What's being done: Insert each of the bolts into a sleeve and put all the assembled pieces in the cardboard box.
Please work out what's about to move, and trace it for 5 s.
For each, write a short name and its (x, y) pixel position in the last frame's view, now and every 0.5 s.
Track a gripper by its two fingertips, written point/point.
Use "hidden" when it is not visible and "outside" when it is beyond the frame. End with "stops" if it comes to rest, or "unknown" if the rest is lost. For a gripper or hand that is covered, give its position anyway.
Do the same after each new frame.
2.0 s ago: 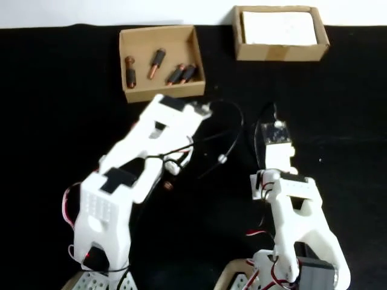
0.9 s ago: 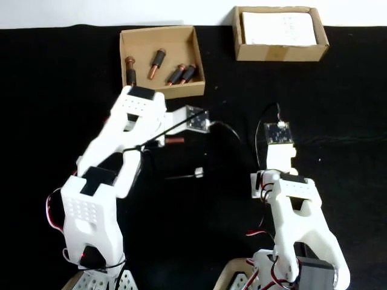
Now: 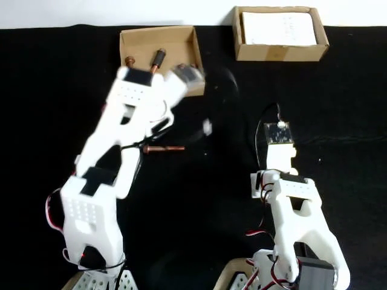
copper bolt: (164, 149) (164, 149) (164, 149) (164, 150) (164, 149) (154, 155) (146, 153) (149, 154) (149, 154) hidden (148, 134)
left gripper: (143, 127)/(156, 137) (145, 141)/(154, 127) (147, 150)/(151, 136) (146, 153)/(148, 143) (146, 152)/(147, 144) (143, 148)/(151, 144) (143, 143)/(153, 146) (142, 147)/(156, 151) (144, 149)/(155, 153) (145, 141)/(154, 144) (145, 128)/(155, 131)

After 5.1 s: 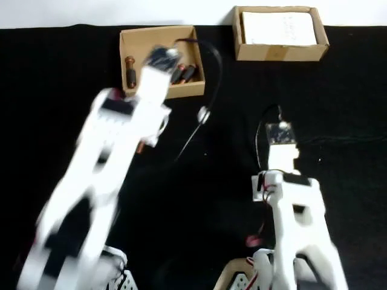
copper bolt: (148, 134) (132, 105) (148, 103) (174, 98) (193, 92) (185, 76) (207, 86) (225, 97) (223, 100) (221, 103) (227, 113)
black sleeve: hidden (288, 161) (268, 161) (235, 161) (210, 161) (211, 162) (218, 155) (222, 149) stops
left gripper: (145, 125)/(155, 129) (127, 109)/(138, 111) (141, 97)/(154, 99) (166, 92)/(181, 95) (184, 84)/(201, 88) (178, 67)/(194, 71) (201, 79)/(218, 83) (219, 90)/(235, 96) (217, 93)/(233, 99) (214, 96)/(231, 102) (221, 107)/(237, 113)
right gripper: (270, 168)/(281, 168) (278, 163)/(290, 163) (261, 163)/(274, 163) (229, 164)/(241, 161) (203, 165)/(216, 160) (205, 167)/(218, 162) (211, 159)/(225, 154) (216, 153)/(229, 147) stops

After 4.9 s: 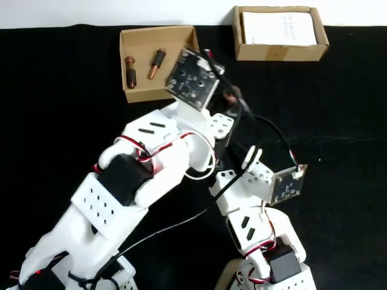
copper bolt: (227, 112) (229, 118) (226, 132) (227, 131) (229, 129) (222, 98) (204, 69) (189, 61) (181, 59) (176, 62) (169, 66)
black sleeve: (223, 148) (223, 148) (223, 148) (226, 140) (229, 131) (222, 98) (204, 68) (189, 59) (180, 57) (174, 61) (164, 67)
left gripper: (221, 105)/(236, 112) (223, 112)/(238, 120) (220, 126)/(235, 133) (175, 119)/(199, 125) (130, 113)/(163, 118) (101, 117)/(130, 120) (96, 145)/(115, 145) (98, 160)/(113, 160) stops
right gripper: (216, 152)/(230, 147) (216, 152)/(230, 147) (216, 151)/(230, 147) (219, 143)/(233, 139) (221, 134)/(235, 131) (215, 100)/(229, 97) (198, 70)/(210, 68) (183, 62)/(195, 61) (174, 61)/(186, 60) (171, 63)/(184, 62) (172, 57)/(190, 56)

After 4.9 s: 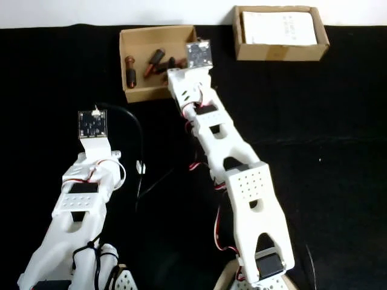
copper bolt with black sleeve: (154, 62) (146, 59) stops
left gripper: (98, 160)/(112, 159) (98, 160)/(112, 159) (109, 162)/(122, 163) (117, 171)/(127, 173) (117, 176)/(127, 178) (117, 178)/(127, 181) (117, 182)/(127, 185) (115, 178)/(125, 181) (114, 174)/(124, 176) stops
right gripper: (172, 60)/(190, 59) (173, 44)/(187, 43) (196, 40)/(211, 37) (268, 113)/(282, 109) (273, 150)/(286, 147) (259, 173)/(270, 172) (263, 184)/(271, 184) (265, 186)/(272, 186) (265, 188)/(272, 188) stops

